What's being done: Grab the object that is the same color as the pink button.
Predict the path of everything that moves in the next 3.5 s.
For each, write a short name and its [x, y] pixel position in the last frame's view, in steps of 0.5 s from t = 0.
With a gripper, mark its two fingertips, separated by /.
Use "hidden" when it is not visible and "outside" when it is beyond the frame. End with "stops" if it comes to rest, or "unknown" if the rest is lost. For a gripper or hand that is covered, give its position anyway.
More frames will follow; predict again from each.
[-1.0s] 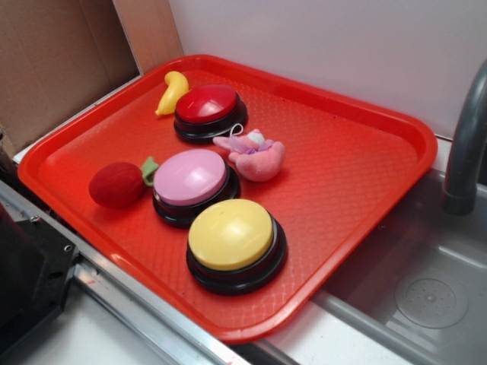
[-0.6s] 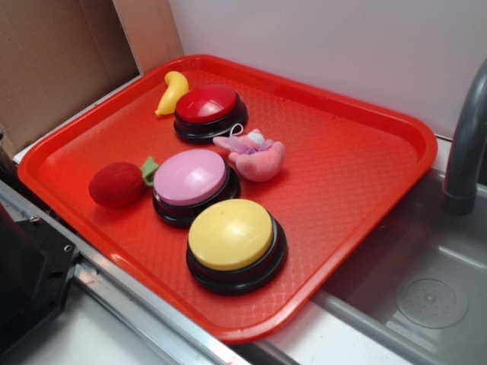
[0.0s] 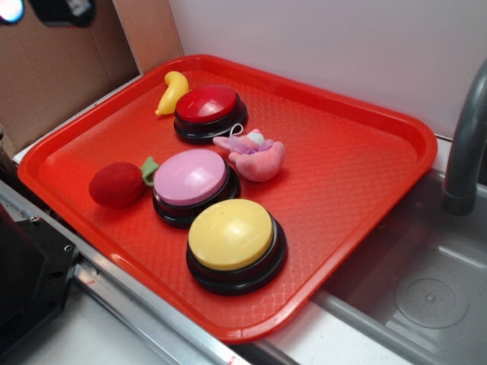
pink plush bunny: [254, 156] [254, 156] [254, 156] [254, 156] [252, 158] [251, 159] [224, 130] [173, 64]
robot's right gripper: [23, 19]/[81, 20] [111, 72]/[178, 58] [185, 115]/[246, 101] [220, 139]/[276, 128] [228, 149]/[283, 144] [237, 152]/[276, 148] [221, 131]/[252, 130] [189, 54]/[216, 58]

